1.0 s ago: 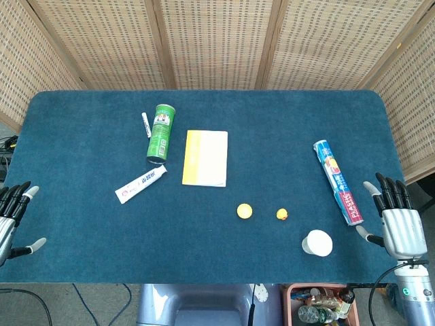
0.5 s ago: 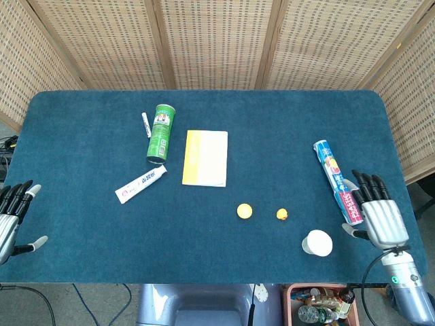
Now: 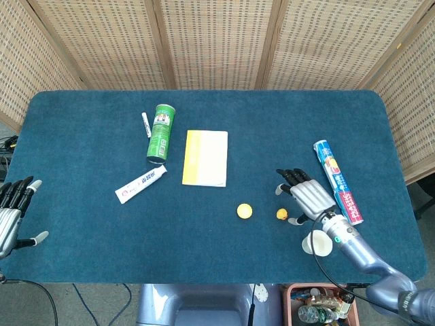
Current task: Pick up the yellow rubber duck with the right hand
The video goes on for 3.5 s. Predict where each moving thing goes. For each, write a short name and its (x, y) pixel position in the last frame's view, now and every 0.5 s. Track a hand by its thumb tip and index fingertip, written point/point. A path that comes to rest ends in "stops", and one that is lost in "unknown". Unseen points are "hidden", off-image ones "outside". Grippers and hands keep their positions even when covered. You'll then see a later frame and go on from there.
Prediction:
yellow rubber duck: (282, 214) (282, 214) (281, 214) (280, 213) (257, 209) (241, 211) stops
right robot hand: (290, 220)/(277, 193) (280, 221)/(271, 202) (282, 221)/(275, 206) (279, 219)/(275, 209) (258, 215)/(252, 206) (241, 216)/(237, 207) (246, 216)/(240, 206) (251, 219)/(230, 186)

